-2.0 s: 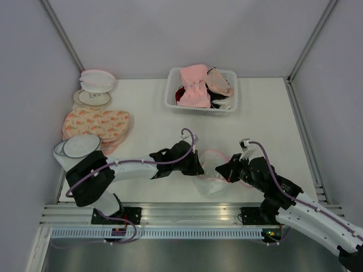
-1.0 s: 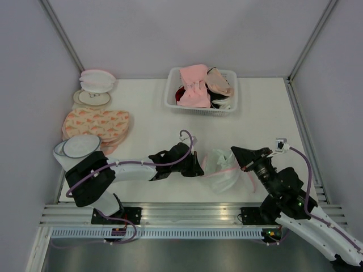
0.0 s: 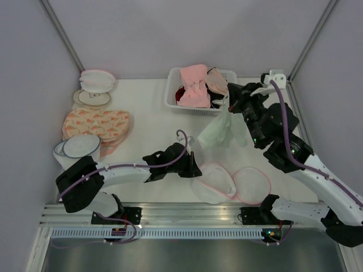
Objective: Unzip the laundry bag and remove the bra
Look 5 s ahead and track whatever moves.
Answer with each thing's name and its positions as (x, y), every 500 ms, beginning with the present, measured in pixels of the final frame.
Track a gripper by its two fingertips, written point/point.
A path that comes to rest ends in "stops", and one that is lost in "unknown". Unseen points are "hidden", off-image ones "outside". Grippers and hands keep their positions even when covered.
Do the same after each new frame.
white mesh laundry bag with pink trim: (230, 184) (225, 185) (217, 186) (216, 186) (215, 186) (214, 186) (208, 185) (199, 184) stops
pale green bra: (223, 129) (199, 86) (202, 87) (199, 92) stops
robot's left gripper: (201, 174)/(201, 174) (194, 178)/(194, 178) (189, 177)/(189, 177) (187, 178)/(187, 178) (186, 178)/(186, 178) (185, 176)/(185, 176) (182, 175)/(182, 175) (171, 173)/(171, 173) stops
robot's right gripper: (231, 82)/(231, 82) (215, 37)/(215, 37) (208, 58)/(208, 58) (181, 77)/(194, 74) (201, 63)/(219, 62) (219, 142)/(239, 142) (227, 161)/(246, 165) (227, 171)/(246, 176) (223, 182)/(238, 185) (229, 180)/(230, 181) (232, 175)/(242, 178)

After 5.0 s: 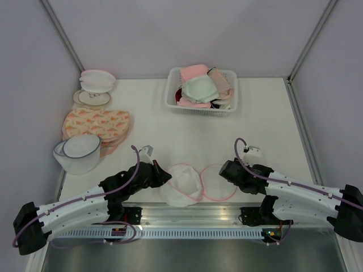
white mesh laundry bag with pink trim: (197, 184) (197, 184) (196, 184) (196, 184) (196, 184) (196, 184) (197, 183) (202, 179) (224, 165) (229, 160) (228, 164)
robot's left gripper: (170, 175)/(170, 175) (171, 175)/(171, 175) (171, 176)/(171, 176) (170, 176)/(170, 176) (170, 176)/(170, 176) (171, 176)/(171, 176) (171, 176)/(171, 176) (169, 175)/(173, 174) (163, 172)/(175, 170) (158, 173)/(170, 170) (159, 174)/(172, 171)
robot's right gripper: (233, 175)/(243, 178) (239, 182)/(246, 185) (235, 181)/(242, 184) (234, 181)/(241, 184) (235, 181)/(243, 184) (232, 180)/(241, 183) (234, 184)/(234, 184) (238, 171)/(238, 171) (248, 139)/(248, 139) (204, 163)/(218, 159) (206, 142)/(227, 139)

